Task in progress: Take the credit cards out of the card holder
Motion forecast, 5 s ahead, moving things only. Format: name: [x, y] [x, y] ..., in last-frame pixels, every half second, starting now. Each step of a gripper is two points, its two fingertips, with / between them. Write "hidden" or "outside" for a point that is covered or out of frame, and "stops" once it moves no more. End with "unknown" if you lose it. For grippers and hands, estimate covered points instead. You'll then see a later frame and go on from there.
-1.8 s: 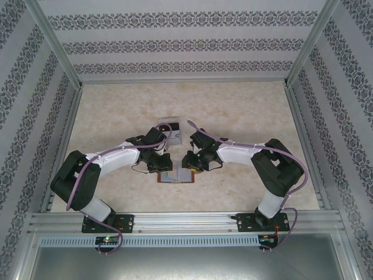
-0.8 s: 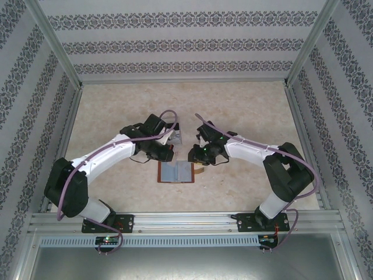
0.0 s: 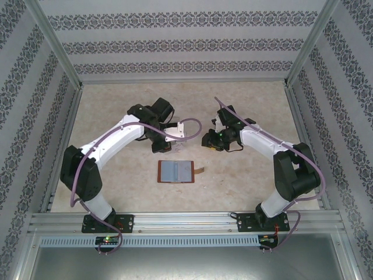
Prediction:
pale pink credit card: [173, 147] [169, 129] [169, 121] [168, 119] [168, 117] [168, 119] [168, 119] [168, 120] [168, 119] stops
robot's left gripper: [171, 149]/[171, 149] [167, 132]/[167, 132] [169, 122]/[169, 122] [168, 115]/[168, 115] [167, 119]/[167, 119] [166, 115]/[166, 120] [169, 116]/[169, 122] [170, 120]/[170, 126] [169, 119]/[169, 122] [169, 116]/[169, 118] [169, 114]/[169, 116]

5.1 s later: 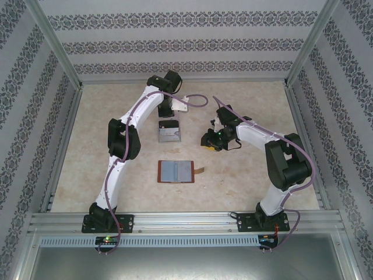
robot's left gripper: [169, 113]/[169, 115] [169, 110]/[169, 112] [168, 106]/[169, 109] [168, 110]/[169, 114] [169, 113]/[169, 117] [169, 104]/[171, 107] [161, 101]/[166, 103] [158, 105]/[165, 106] [176, 145]/[184, 146] [183, 168]/[191, 168] [183, 174]/[192, 175]
robot's right gripper: [202, 146]/[207, 148] [202, 146]/[207, 148] [202, 146]/[207, 148] [202, 146]/[207, 148] [202, 147]/[207, 148] [201, 145]/[206, 147] [200, 148]/[205, 149] [199, 155]/[204, 156] [199, 161]/[205, 163] [200, 170]/[202, 171] [199, 172]/[200, 172]

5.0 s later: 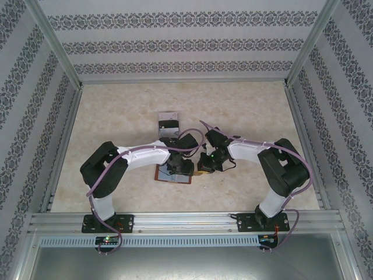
robot's left gripper: [183, 174]/[192, 175] [178, 173]/[186, 174] [172, 170]/[178, 171] [172, 168]/[178, 169] [187, 171]/[193, 171] [190, 173]/[196, 171] [186, 171]/[193, 170] [174, 170]/[186, 170] [164, 166]/[177, 169] [160, 169]/[171, 172] [159, 172]/[169, 175]
robot's right gripper: [199, 172]/[200, 172] [199, 172]/[200, 172] [199, 172]/[199, 172] [199, 172]/[200, 172] [199, 171]/[200, 172] [199, 172]/[200, 172] [199, 171]/[200, 172] [199, 171]/[200, 172] [199, 172]/[200, 172] [204, 172]/[205, 172] [203, 164]/[204, 165]

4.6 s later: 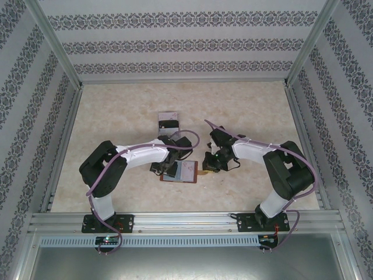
pale pink credit card: [188, 171] [187, 171] [186, 170] [185, 169] [185, 169] [185, 169] [184, 169] [182, 169] stops
robot's left gripper: [159, 171]/[171, 174] [158, 172]/[169, 174] [165, 164]/[176, 166] [178, 165]/[184, 165] [182, 166]/[186, 165] [182, 168]/[186, 168] [181, 169]/[185, 168] [176, 169]/[181, 168] [175, 166]/[180, 166] [174, 168]/[179, 167] [172, 169]/[181, 166]
robot's right gripper: [204, 171]/[206, 171] [202, 164]/[204, 164] [202, 163]/[207, 163] [199, 160]/[203, 161] [193, 164]/[196, 165] [190, 165]/[193, 166] [188, 166]/[192, 167] [187, 166]/[192, 168] [188, 167]/[192, 168] [184, 166]/[188, 167] [183, 168]/[187, 169]

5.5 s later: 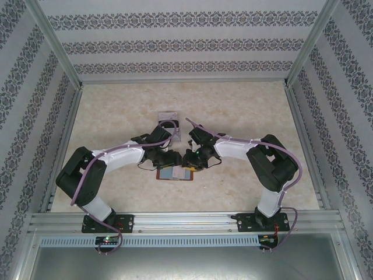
pale pink credit card: [179, 169] [179, 169] [179, 169] [179, 169] [180, 168] [178, 168] [173, 168] [172, 166] [171, 162] [172, 161] [173, 151]
robot's left gripper: [173, 166]/[182, 164] [176, 166]/[182, 165] [176, 167]/[182, 166] [176, 167]/[182, 166] [177, 168]/[180, 168] [178, 166]/[178, 166] [171, 166]/[171, 166] [173, 166]/[175, 166] [175, 168]/[175, 168] [174, 161]/[174, 161] [176, 152]/[176, 152]
robot's right gripper: [183, 168]/[187, 169] [183, 168]/[187, 169] [183, 168]/[187, 169] [183, 168]/[187, 169] [183, 168]/[187, 169] [183, 168]/[187, 169] [183, 168]/[187, 169] [183, 168]/[187, 169] [183, 168]/[187, 169] [189, 162]/[193, 163] [202, 156]/[206, 157]

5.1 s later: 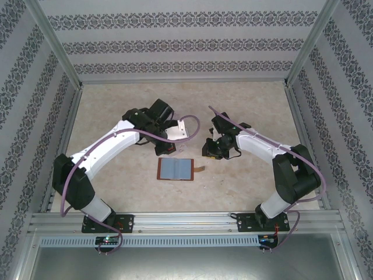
pale pink credit card: [174, 149] [172, 123] [171, 113] [170, 114] [169, 115] [168, 117] [168, 117] [168, 117] hidden hidden hidden
robot's left gripper: [176, 150]/[176, 150] [170, 124]/[170, 124] [170, 117]/[170, 117] [167, 113]/[167, 113] [168, 114]/[168, 114] [168, 114]/[168, 114] [169, 108]/[170, 111] [175, 113]/[178, 116] [186, 142]/[188, 142] [193, 168]/[195, 168] [189, 170]/[190, 170]
robot's right gripper: [204, 156]/[208, 157] [207, 155]/[211, 156] [207, 156]/[211, 157] [206, 157]/[210, 158] [205, 156]/[209, 157] [205, 157]/[209, 158] [205, 157]/[209, 158] [199, 157]/[203, 158] [198, 160]/[202, 161] [197, 164]/[200, 165] [197, 168]/[201, 169]

